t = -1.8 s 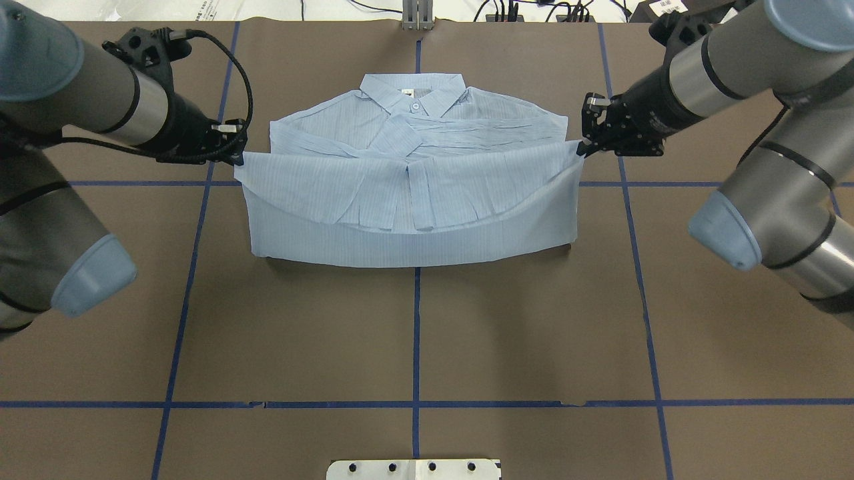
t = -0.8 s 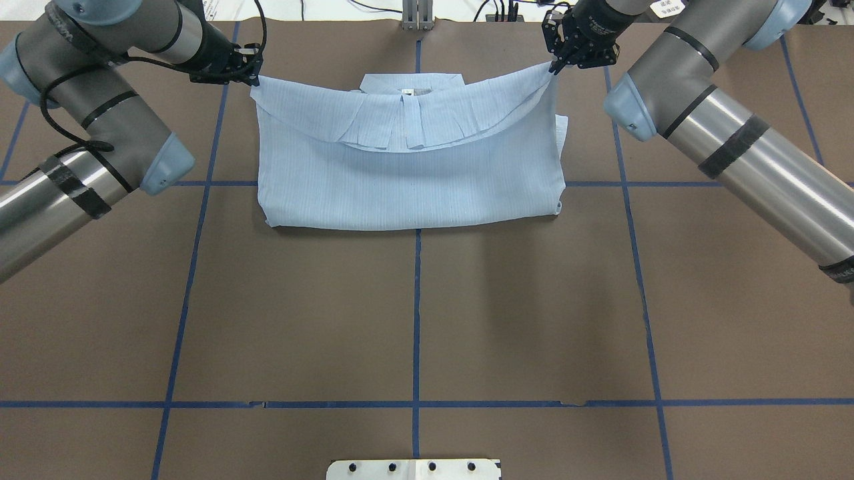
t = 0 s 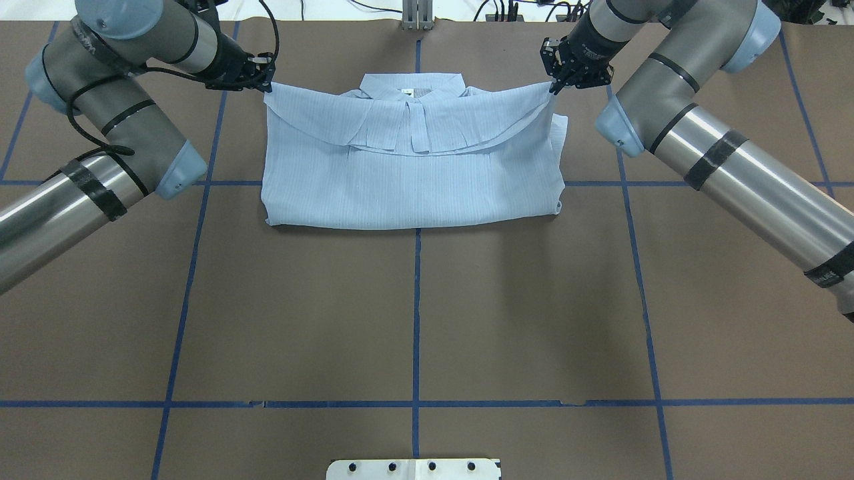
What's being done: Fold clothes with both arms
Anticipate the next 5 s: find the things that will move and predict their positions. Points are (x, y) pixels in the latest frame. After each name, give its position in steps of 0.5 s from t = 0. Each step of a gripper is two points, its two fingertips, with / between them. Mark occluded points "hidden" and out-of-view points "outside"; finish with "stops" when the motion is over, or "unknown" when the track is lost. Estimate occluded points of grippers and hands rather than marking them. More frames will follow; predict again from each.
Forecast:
robot's left gripper: (269, 88)/(269, 88) (255, 88)/(281, 81) (233, 91)/(276, 79) (233, 91)/(276, 79) (232, 90)/(275, 78) (229, 93)/(272, 81) stops
robot's right gripper: (553, 90)/(554, 90) (541, 98)/(560, 105) (531, 131)/(573, 143) (532, 184)/(569, 192) (544, 186)/(568, 191) (548, 182)/(572, 188) (545, 189)/(563, 193) (557, 185)/(558, 185) stops

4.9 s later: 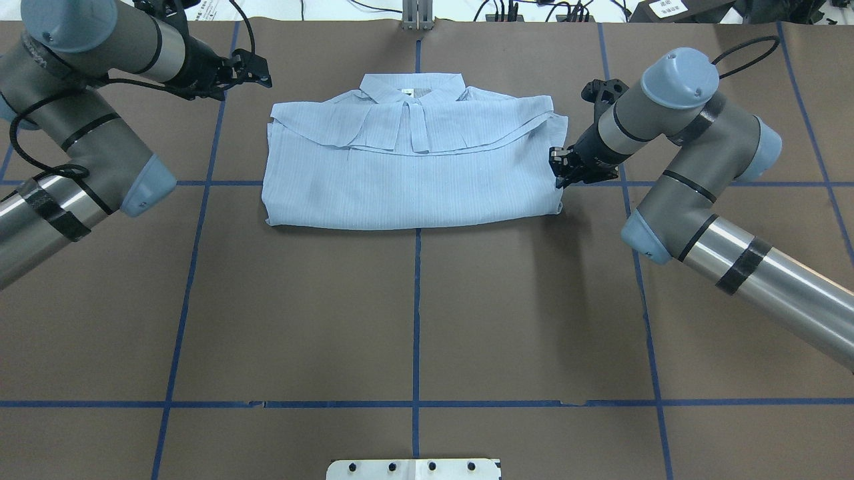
light blue collared shirt: (414, 157) (426, 166) (443, 178) (504, 232) (530, 277) (547, 317) stops
robot's left gripper: (226, 95)/(269, 83) (227, 94)/(270, 82) (223, 95)/(266, 83) (227, 98)/(269, 83) (234, 100)/(277, 84) (245, 107)/(287, 92) (294, 163)/(337, 154) (341, 224)/(380, 220) (368, 236)/(398, 235) (381, 256)/(401, 255) (383, 261)/(400, 260)
robot's right gripper: (557, 184)/(560, 185) (557, 181)/(558, 181) (603, 230)/(603, 230) (653, 330)/(653, 330) (664, 452)/(664, 452) outside (560, 387)/(606, 379) (563, 300)/(610, 299) (566, 273)/(613, 274) (568, 264)/(615, 266) (568, 263)/(615, 265)

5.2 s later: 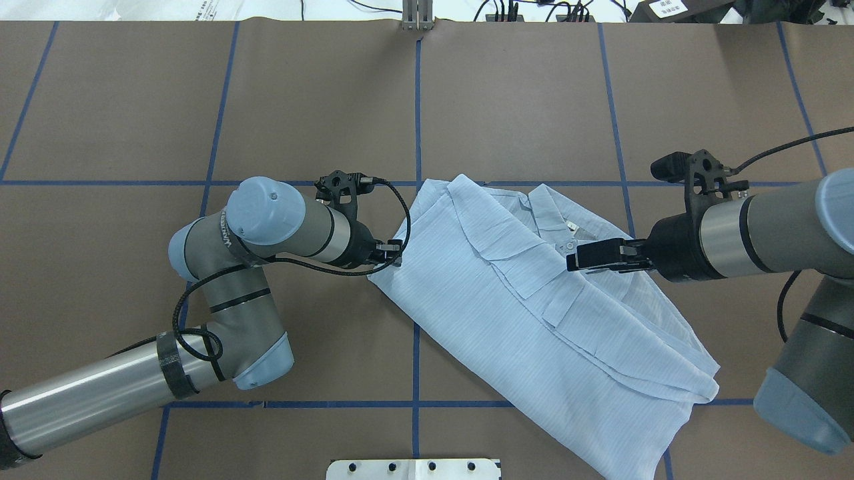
light blue collared shirt: (547, 317) (547, 317) (547, 317) (547, 316) (505, 301) (477, 273) (445, 234) (439, 224) stops
robot's left gripper: (384, 261)/(400, 260) (387, 260)/(402, 260) (390, 260)/(399, 260) (384, 247)/(384, 247) (341, 213)/(341, 213) (348, 140)/(348, 140) (346, 86)/(346, 86) (344, 70)/(361, 69) (305, 56)/(346, 50) (289, 56)/(330, 50) (255, 93)/(297, 88)
robot's right gripper: (568, 263)/(615, 265) (569, 264)/(616, 266) (570, 263)/(616, 266) (572, 264)/(619, 266) (573, 263)/(620, 266) (574, 260)/(621, 263) (573, 254)/(620, 257) (569, 248)/(616, 251) (545, 237)/(593, 240) (524, 230)/(572, 233) (480, 243)/(531, 240)

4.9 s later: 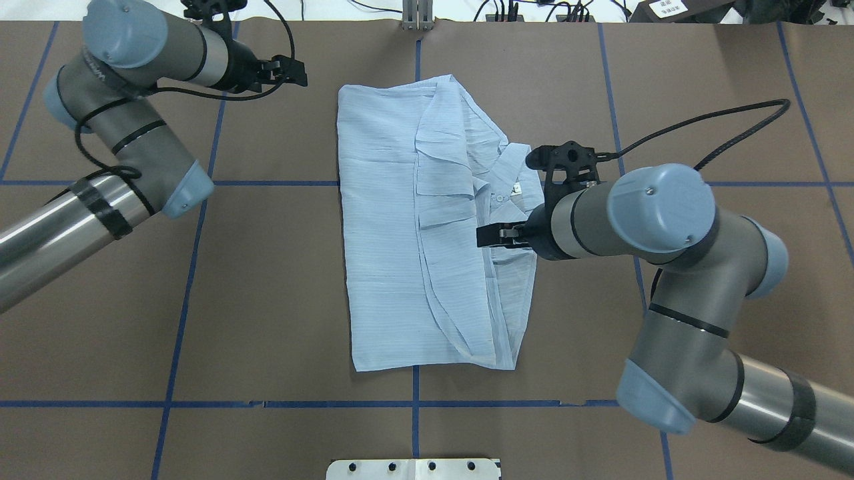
robot's left gripper: (264, 86)/(305, 81) (233, 107)/(275, 103) (230, 112)/(272, 107) (231, 115)/(273, 110) (231, 116)/(273, 111) (232, 117)/(274, 112) (232, 117)/(274, 112) (236, 117)/(278, 112) stops
robot's right gripper: (487, 239)/(538, 238) (458, 265)/(506, 250) (438, 295)/(482, 275) (435, 324)/(473, 304) (435, 332)/(464, 316) (442, 330)/(460, 320) (451, 321)/(452, 321) (461, 301)/(462, 301) (543, 315)/(544, 314) (548, 298)/(573, 288) (479, 257)/(526, 240)

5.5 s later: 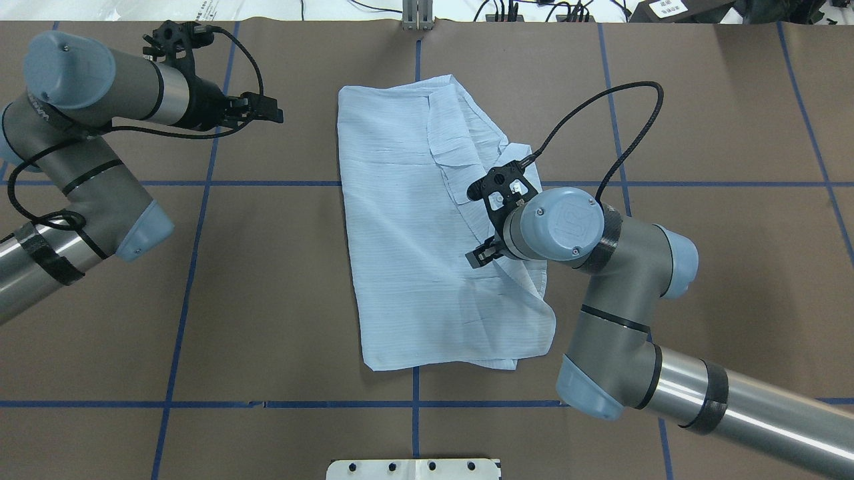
robot's right gripper: (480, 252)/(523, 228) (493, 265)/(532, 238) (499, 273)/(538, 246) (504, 266)/(542, 239) (525, 254)/(564, 228) (578, 234)/(617, 208) (557, 198)/(597, 172) (504, 192)/(542, 165) (485, 200)/(522, 173) (486, 208)/(522, 179) (499, 199)/(536, 171)

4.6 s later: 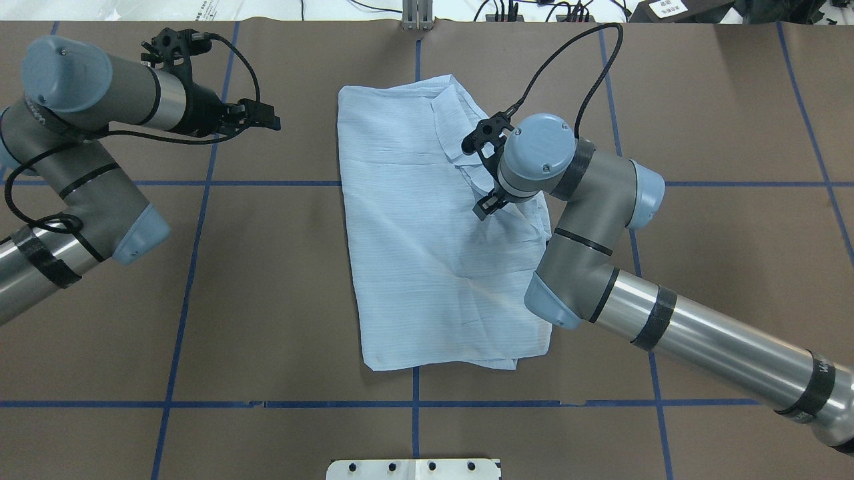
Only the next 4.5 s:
robot's left gripper: (238, 130)/(279, 125) (241, 129)/(282, 124) (247, 127)/(288, 121) (253, 124)/(294, 118) (285, 174)/(330, 162) (319, 288)/(367, 271) (335, 364)/(384, 346) (343, 373)/(390, 356) (360, 370)/(400, 356) (365, 363)/(399, 351)
robot's right gripper: (489, 208)/(524, 180) (507, 192)/(543, 165) (554, 174)/(590, 148) (555, 158)/(592, 133) (555, 163)/(595, 142) (574, 189)/(620, 180) (579, 207)/(627, 205) stops

